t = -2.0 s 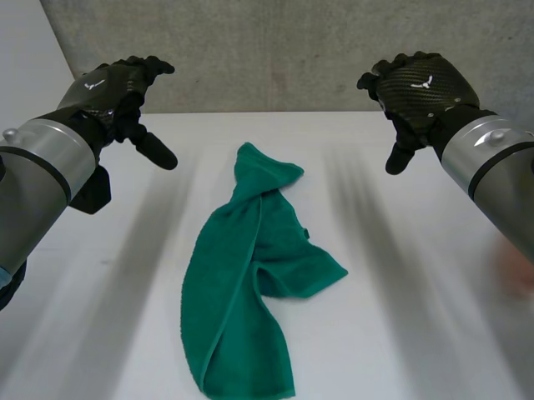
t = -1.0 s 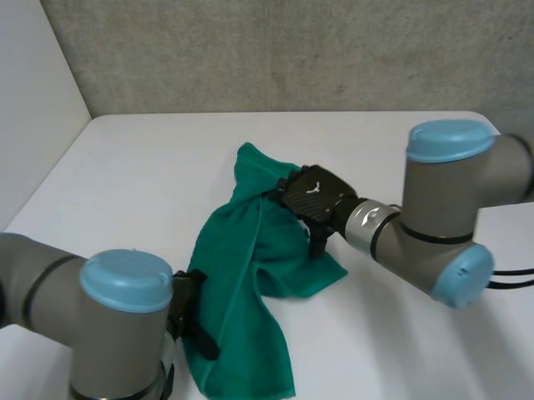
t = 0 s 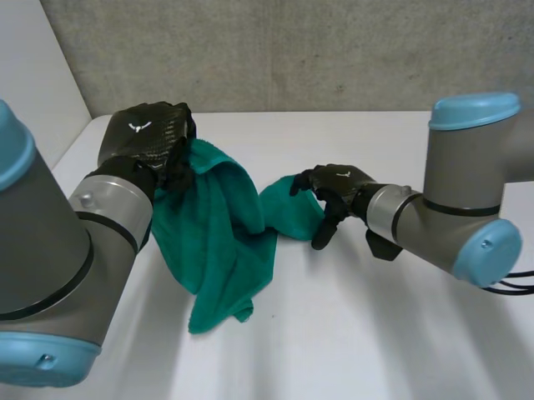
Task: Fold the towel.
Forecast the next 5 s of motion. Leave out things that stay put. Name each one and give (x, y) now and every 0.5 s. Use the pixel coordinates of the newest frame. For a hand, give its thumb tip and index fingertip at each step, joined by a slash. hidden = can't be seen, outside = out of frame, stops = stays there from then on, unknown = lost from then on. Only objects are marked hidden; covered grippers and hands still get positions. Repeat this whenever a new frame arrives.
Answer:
green towel: (225, 228) (231, 217) (283, 259) (275, 265) (271, 266) (268, 267) (267, 264) (268, 260) (266, 261) (263, 264) (261, 266)
left robot hand: (187, 178)/(194, 143) (175, 165)/(180, 123) (199, 277)/(208, 240) (192, 252)/(200, 222) (188, 251)/(196, 221) (184, 249)/(192, 219) (184, 252)/(191, 222) (184, 255)/(192, 225) (182, 265)/(191, 222) (181, 277)/(189, 218) (177, 285)/(185, 219)
right robot hand: (317, 245)/(293, 193) (310, 196)/(298, 173) (351, 193)/(335, 173) (365, 215)/(339, 167) (348, 242)/(325, 201) (331, 270)/(311, 235) (336, 257)/(319, 230) (348, 235)/(333, 216) (348, 229)/(334, 210) (344, 226)/(333, 206) (349, 227)/(338, 206)

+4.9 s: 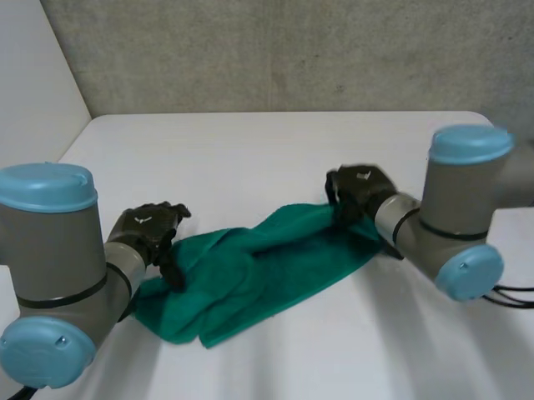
green towel: (261, 266) (261, 267) (279, 192) (253, 102) (278, 194) (276, 197) (275, 209) (274, 205) (277, 120) (277, 143) (277, 194)
left robot hand: (179, 287)/(188, 214) (167, 276)/(173, 240) (150, 102)/(154, 83) (134, 147)/(136, 123) (146, 218)/(149, 195) (145, 222)/(148, 200) (119, 244)/(125, 221) (95, 206)/(104, 183) (111, 99)/(115, 78) (136, 178)/(140, 151) (149, 238)/(153, 211)
right robot hand: (341, 223)/(332, 203) (379, 242)/(361, 218) (402, 132)/(391, 113) (398, 137)/(383, 117) (374, 251)/(366, 202) (404, 248)/(393, 218) (452, 243)/(435, 225) (476, 200)/(454, 183) (448, 103)/(436, 84) (435, 164)/(426, 144) (439, 232)/(429, 214)

